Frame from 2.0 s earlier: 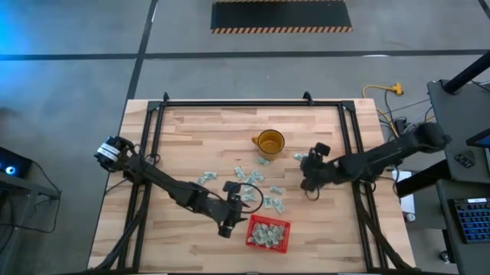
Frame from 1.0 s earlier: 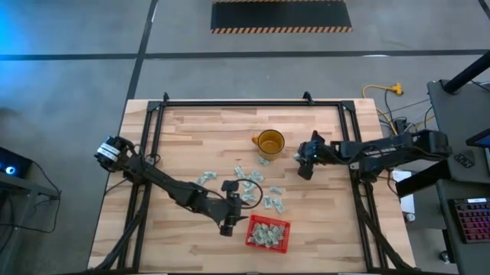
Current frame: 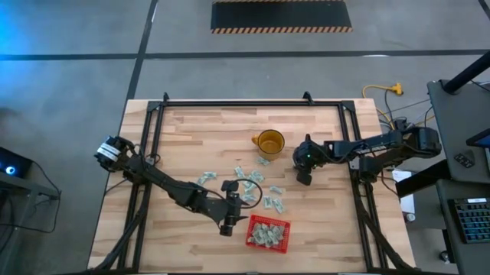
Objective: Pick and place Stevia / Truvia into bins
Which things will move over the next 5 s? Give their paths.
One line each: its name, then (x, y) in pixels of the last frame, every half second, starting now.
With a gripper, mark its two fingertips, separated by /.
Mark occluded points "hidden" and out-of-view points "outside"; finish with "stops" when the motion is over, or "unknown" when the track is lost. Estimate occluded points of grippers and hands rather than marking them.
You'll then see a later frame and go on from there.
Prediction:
robot's left gripper: (249, 205)/(248, 215) (247, 205)/(247, 215) (244, 204)/(244, 214) (239, 203)/(239, 212) (232, 200)/(232, 210) (229, 201)/(230, 210) (221, 190)/(222, 199) (209, 171)/(211, 179) (207, 169)/(208, 178) (207, 169)/(208, 177) (208, 175)/(208, 177)
robot's right gripper: (294, 167)/(295, 163) (294, 165)/(294, 164) (289, 177)/(289, 177) (287, 212)/(287, 212) (277, 231)/(277, 231) (274, 234)/(272, 232) (279, 231)/(275, 225) (283, 234)/(280, 228) stops

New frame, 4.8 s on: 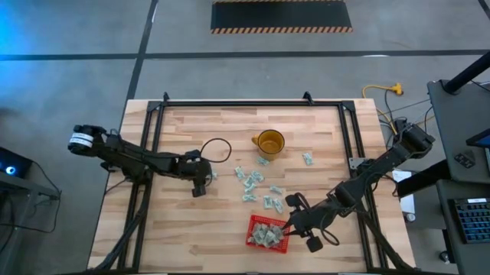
green sweetener packet: (211, 176) (214, 177) (217, 179) (220, 180) (222, 184) (223, 187) (226, 192) (236, 204) (246, 217) (253, 223) (257, 225)
robot's left gripper: (207, 173)/(208, 178) (210, 176)/(210, 176) (221, 183)/(221, 183) (219, 179)/(219, 179) (218, 189)/(218, 191) (222, 186)/(222, 193) (223, 188)/(223, 189) (229, 188)/(229, 188) (240, 212)/(240, 212) (258, 228)/(258, 228) (259, 227)/(256, 232)
robot's right gripper: (284, 235)/(282, 231) (284, 235)/(282, 231) (284, 235)/(282, 231) (284, 234)/(282, 231) (284, 233)/(282, 230) (284, 233)/(283, 229) (284, 233)/(283, 229) (284, 232)/(283, 229) (285, 232)/(283, 229) (288, 228)/(287, 225) (289, 222)/(289, 219)

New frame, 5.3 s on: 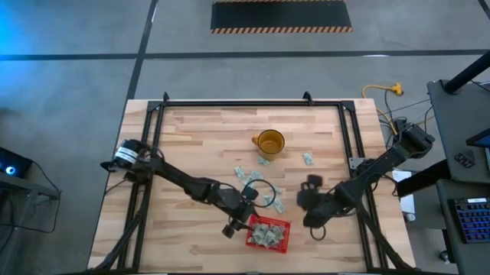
green sweetener packet: (308, 159) hidden hidden hidden hidden hidden hidden (278, 230) (274, 232) stops
robot's left gripper: (260, 219)/(255, 229) (256, 213)/(251, 223) (255, 213)/(250, 223) (254, 213)/(250, 223) (254, 213)/(249, 224) (252, 213)/(247, 223) (243, 209)/(240, 219) (234, 203)/(232, 213) (227, 198)/(226, 208) (219, 190)/(220, 200) (210, 183)/(213, 192)
robot's right gripper: (299, 202)/(299, 199) (306, 174)/(308, 171) (307, 164)/(314, 159) (305, 163)/(312, 158) (305, 163)/(307, 161) (304, 164)/(304, 164) (296, 191)/(296, 190) (283, 225)/(283, 224) (280, 231)/(279, 230) stops

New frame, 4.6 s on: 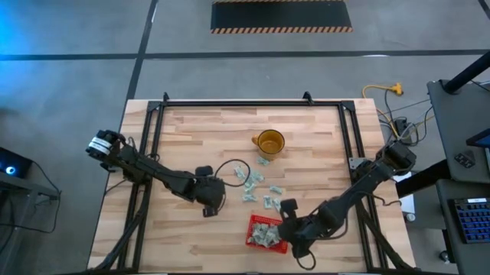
green sweetener packet: hidden hidden hidden hidden hidden hidden hidden (253, 218) (261, 223) (265, 226) (265, 226)
robot's left gripper: (217, 186)/(219, 196) (210, 183)/(213, 192) (210, 183)/(213, 192) (210, 183)/(213, 192) (212, 186)/(214, 195) (215, 191)/(215, 191) (235, 200)/(235, 200) (250, 216)/(250, 217) (260, 227)/(259, 230) (249, 197)/(248, 206) (242, 190)/(241, 199)
robot's right gripper: (279, 230)/(279, 230) (279, 230)/(279, 230) (275, 230)/(275, 229) (275, 233)/(272, 224) (275, 234)/(272, 224) (279, 229)/(277, 221) (283, 219)/(282, 212) (290, 206)/(290, 201) (290, 205)/(291, 202) (291, 197)/(291, 195) (285, 189)/(285, 187)

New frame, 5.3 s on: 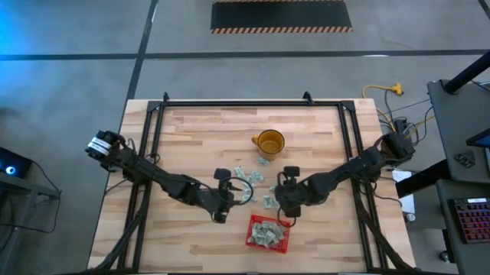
green sweetener packet: (276, 189) (276, 189) (277, 188) (279, 186) (281, 183) (280, 203) (278, 217) stops
robot's left gripper: (242, 190)/(241, 199) (241, 190)/(241, 199) (241, 190)/(241, 199) (241, 190)/(240, 199) (240, 190)/(240, 199) (240, 190)/(239, 199) (239, 190)/(239, 199) (239, 190)/(238, 199) (239, 190)/(238, 199) (237, 173)/(237, 181) (240, 170)/(240, 178)
robot's right gripper: (281, 192)/(281, 189) (280, 193)/(280, 191) (279, 193)/(279, 191) (281, 192)/(281, 189) (286, 183)/(286, 183) (282, 202)/(282, 202) (283, 222)/(283, 222) (283, 224)/(281, 219) (287, 208)/(287, 202) (285, 194)/(285, 190) (285, 197)/(285, 192)

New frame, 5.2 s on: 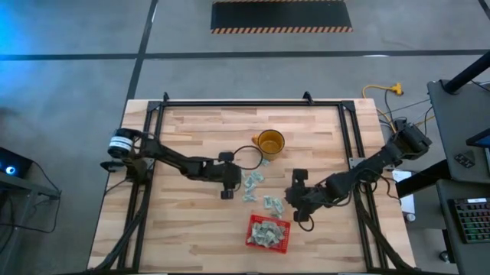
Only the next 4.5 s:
green sweetener packet: (278, 205) (278, 205) (278, 205) (278, 205) (278, 205) (278, 205) (277, 204) (276, 202) (282, 192) (285, 223)
robot's right gripper: (285, 197)/(285, 192) (285, 197)/(285, 193) (287, 202)/(287, 199) (285, 205)/(285, 201) (283, 201)/(283, 197) (282, 205)/(280, 197) (280, 206)/(278, 198) (279, 201)/(279, 201) (283, 192)/(283, 192) (287, 223)/(287, 223)

